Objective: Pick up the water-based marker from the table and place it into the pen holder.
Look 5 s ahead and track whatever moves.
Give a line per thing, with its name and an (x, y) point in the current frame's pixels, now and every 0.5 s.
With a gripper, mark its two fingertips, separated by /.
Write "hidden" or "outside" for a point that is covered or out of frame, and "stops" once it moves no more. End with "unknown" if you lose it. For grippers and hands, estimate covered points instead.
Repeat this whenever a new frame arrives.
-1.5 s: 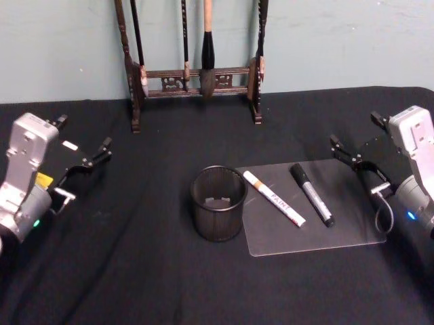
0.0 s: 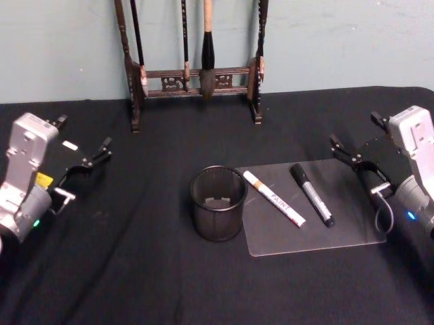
robot's right gripper: (335, 141)/(374, 119) (335, 141)/(374, 119) (320, 150)/(355, 127) (292, 169)/(320, 143) (267, 184)/(291, 157) (259, 194)/(282, 167) (253, 200)/(276, 173) (252, 203)/(274, 175) (251, 206)/(273, 178) (251, 209)/(273, 181) (252, 210)/(274, 182)

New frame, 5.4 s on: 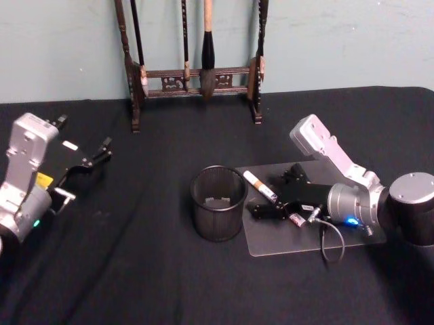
white paint marker: (274, 198) (274, 198) (273, 193) (273, 188) (276, 152) (261, 138) (235, 145) (214, 153) (203, 159) (211, 183) (221, 185)
robot's right gripper: (253, 209)/(273, 182) (257, 202)/(268, 188) (262, 197)/(266, 192) (262, 190)/(266, 185) (268, 146)/(273, 141) (256, 131)/(261, 126) (225, 140)/(230, 134) (204, 147)/(208, 141) (194, 154)/(198, 149) (192, 155)/(200, 146) (185, 161)/(205, 139)

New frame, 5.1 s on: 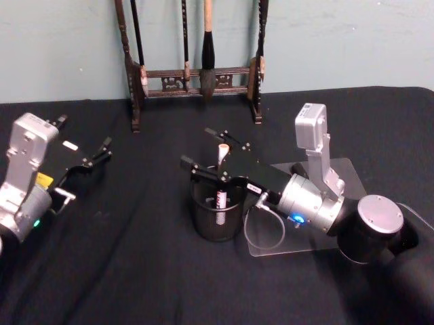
robot's right gripper: (184, 163)/(206, 137) (189, 156)/(215, 127) (228, 133)/(257, 104) (271, 152)/(301, 128) (282, 179)/(312, 157) (287, 188)/(317, 167) (289, 191)/(318, 171) (288, 192)/(318, 172) (288, 194)/(318, 175) stops

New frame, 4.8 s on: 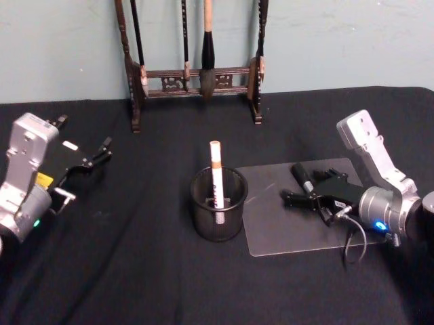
black marker with silver label: (313, 194) (313, 194) (310, 195) (308, 195) (303, 187) (281, 160) (258, 145) (233, 152) (208, 159) (207, 168) (211, 178)
robot's right gripper: (288, 196)/(317, 177) (288, 198)/(317, 177) (291, 194)/(312, 179) (299, 189)/(306, 184) (295, 182)/(302, 177) (272, 152)/(279, 147) (249, 135)/(255, 129) (210, 143)/(216, 137) (196, 152)/(202, 145) (193, 158)/(199, 151) (190, 159)/(200, 148)

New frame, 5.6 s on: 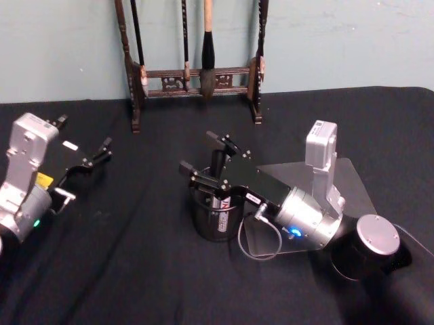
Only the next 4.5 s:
robot's right gripper: (183, 167)/(207, 140) (202, 139)/(230, 110) (265, 120)/(300, 98) (297, 146)/(333, 129) (298, 153)/(333, 137) stops

